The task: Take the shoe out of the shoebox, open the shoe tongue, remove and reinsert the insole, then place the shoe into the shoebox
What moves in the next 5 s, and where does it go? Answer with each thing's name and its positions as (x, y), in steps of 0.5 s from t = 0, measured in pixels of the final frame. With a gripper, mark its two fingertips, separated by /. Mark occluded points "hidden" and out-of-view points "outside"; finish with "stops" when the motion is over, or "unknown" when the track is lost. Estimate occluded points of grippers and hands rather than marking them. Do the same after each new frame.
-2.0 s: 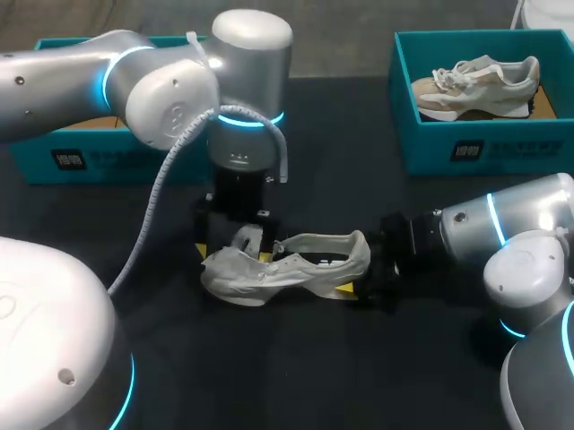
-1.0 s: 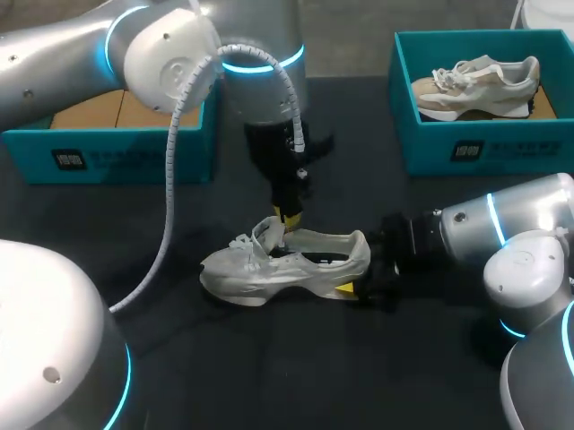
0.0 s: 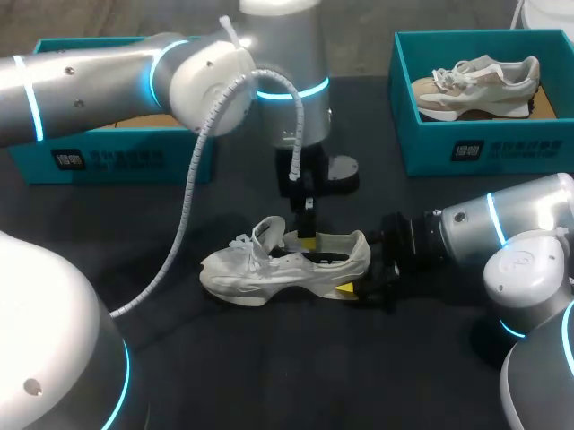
blue and black insole: (291, 266) (291, 266) (291, 266) (291, 266) (291, 266) (291, 265) (292, 262) (294, 258) (297, 254) (305, 250) (309, 248)
robot's left gripper: (309, 246)/(309, 247) (311, 263)/(311, 264) (310, 274)/(309, 279) (313, 266)/(308, 286) (309, 278)/(309, 279) (307, 271)/(307, 272) (299, 262)/(299, 263) (298, 252)/(298, 253) (307, 249)/(307, 250) (319, 243)/(319, 244) (328, 237)/(324, 248)

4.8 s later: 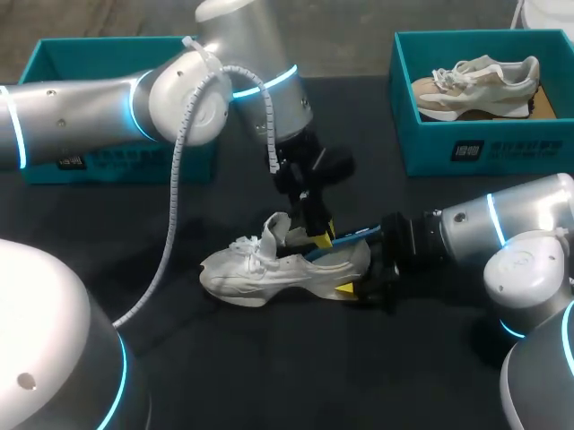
robot's left gripper: (328, 242)/(326, 245) (326, 233)/(320, 246) (324, 238)/(319, 249) (326, 244)/(326, 245) (316, 230)/(315, 230) (312, 216)/(312, 217) (302, 219)/(302, 219) (313, 228)/(313, 229) (320, 244)/(319, 245) (326, 248)/(326, 249) (333, 242)/(333, 243)

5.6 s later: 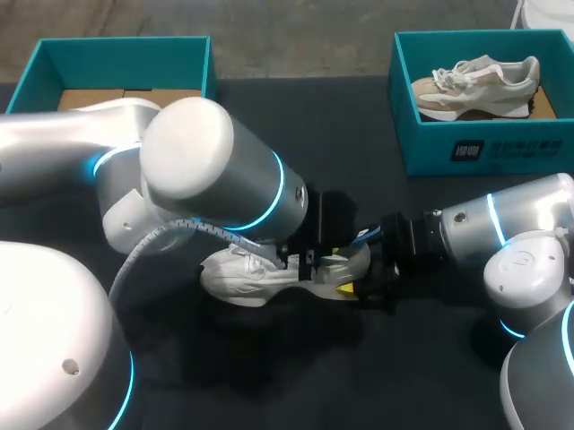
blue and black insole: (309, 248) (309, 248) (309, 248) (309, 248) (311, 248) (317, 243) (328, 234) (339, 217) (350, 187) (355, 166) (359, 152)
robot's left gripper: (332, 247)/(332, 248) (332, 238)/(333, 258) (332, 235)/(334, 254) (334, 236)/(336, 253) (336, 240)/(337, 252) (345, 244)/(345, 247) (360, 224)/(361, 227) (365, 208)/(365, 211) (377, 171)/(376, 173) (387, 139)/(386, 141) (379, 136)/(378, 138)

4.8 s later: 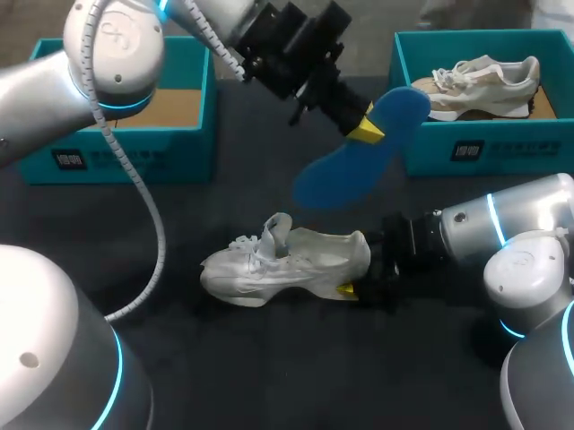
blue and black insole: (359, 153) (360, 150) (348, 132) (343, 133) (342, 129) (333, 129) (322, 130) (313, 140) (311, 152) stops
robot's left gripper: (380, 136)/(379, 138) (381, 131)/(380, 133) (366, 98)/(366, 99) (358, 94)/(358, 96) (353, 98)/(353, 99) (361, 61)/(361, 62) (335, 70)/(334, 71) (302, 87)/(302, 87) (305, 101)/(305, 101) stops

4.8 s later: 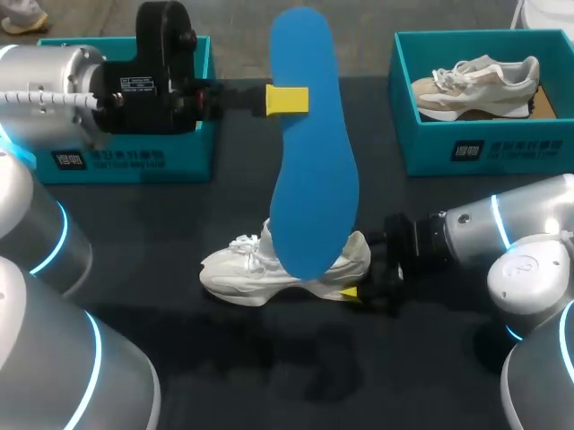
robot's right gripper: (342, 293)/(342, 254) (349, 280)/(354, 241) (337, 263)/(348, 225) (336, 255)/(344, 215) (333, 249)/(339, 209) (332, 256)/(337, 215) stops

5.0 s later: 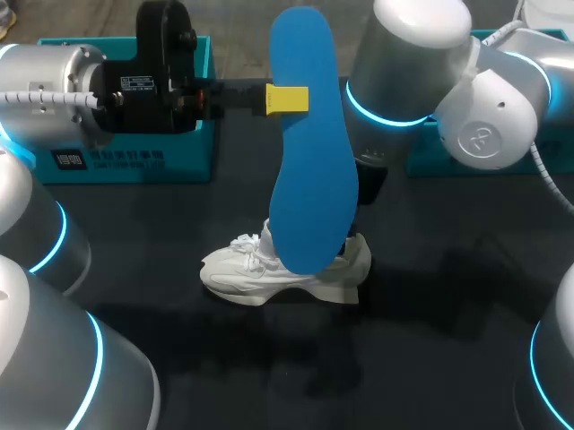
white sneaker: (283, 268) (283, 268) (283, 268) (283, 268) (286, 257) (289, 247) (290, 240) (291, 232) (296, 226) (302, 221) (308, 218)
robot's right gripper: (330, 254)/(335, 213) (322, 247)/(326, 208) (309, 257)/(314, 221) (308, 255)/(312, 233) (306, 249)/(306, 248) (312, 237)/(312, 236) (315, 230)/(316, 229) (315, 226)/(316, 226) (317, 229)/(319, 229) (323, 227)/(325, 227) (325, 232)/(327, 232)

